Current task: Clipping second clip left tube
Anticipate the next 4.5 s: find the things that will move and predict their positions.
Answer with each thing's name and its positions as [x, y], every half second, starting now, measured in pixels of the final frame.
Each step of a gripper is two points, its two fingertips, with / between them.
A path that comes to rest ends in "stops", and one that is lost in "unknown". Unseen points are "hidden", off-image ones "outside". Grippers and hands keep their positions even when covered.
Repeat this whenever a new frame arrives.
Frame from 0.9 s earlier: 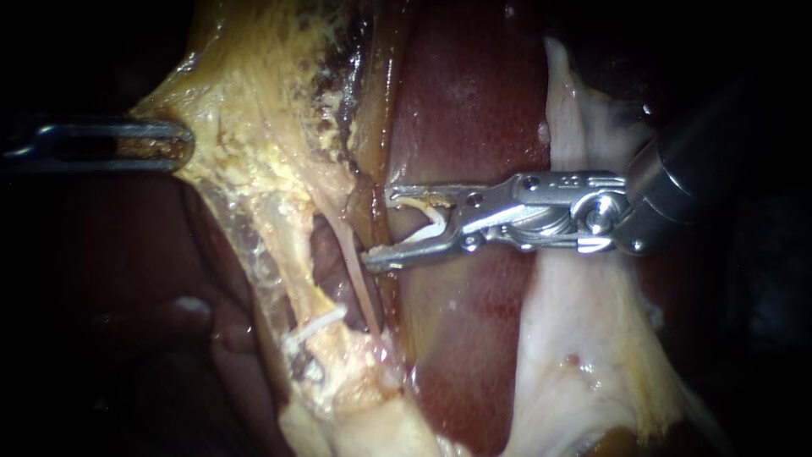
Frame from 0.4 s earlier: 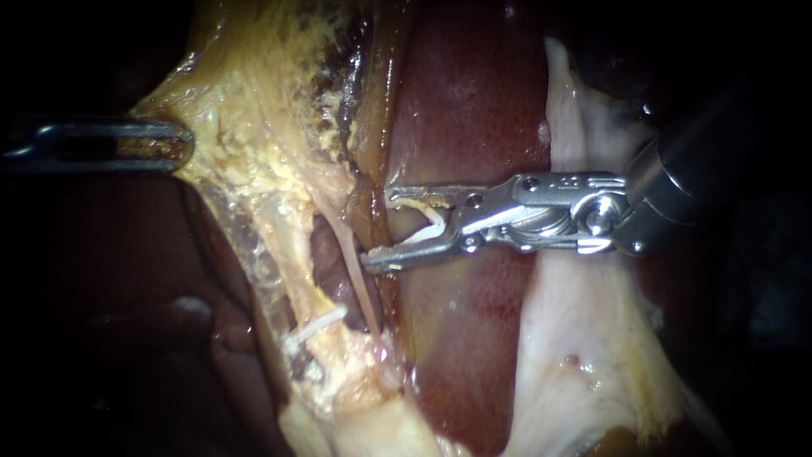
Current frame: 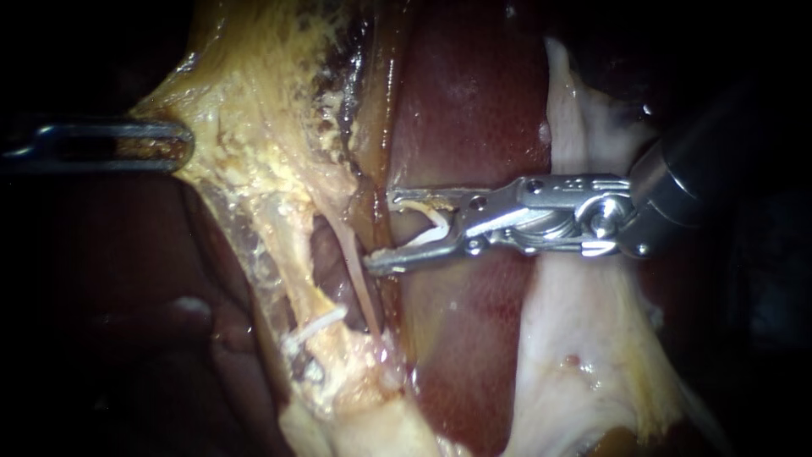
white surgical clip: [420, 227] [458, 225] [418, 251] [379, 278] [351, 300] [337, 321] [318, 322] [311, 330] [307, 331] [303, 331]
right gripper: [390, 197]/[367, 264] [412, 190]/[401, 263] [376, 221]/[362, 290] [340, 251]/[324, 317] [321, 274]/[300, 341] [311, 297]/[292, 371] [294, 297]/[272, 366] [289, 302]/[264, 374] [281, 315]/[262, 365] [272, 329]/[260, 356]

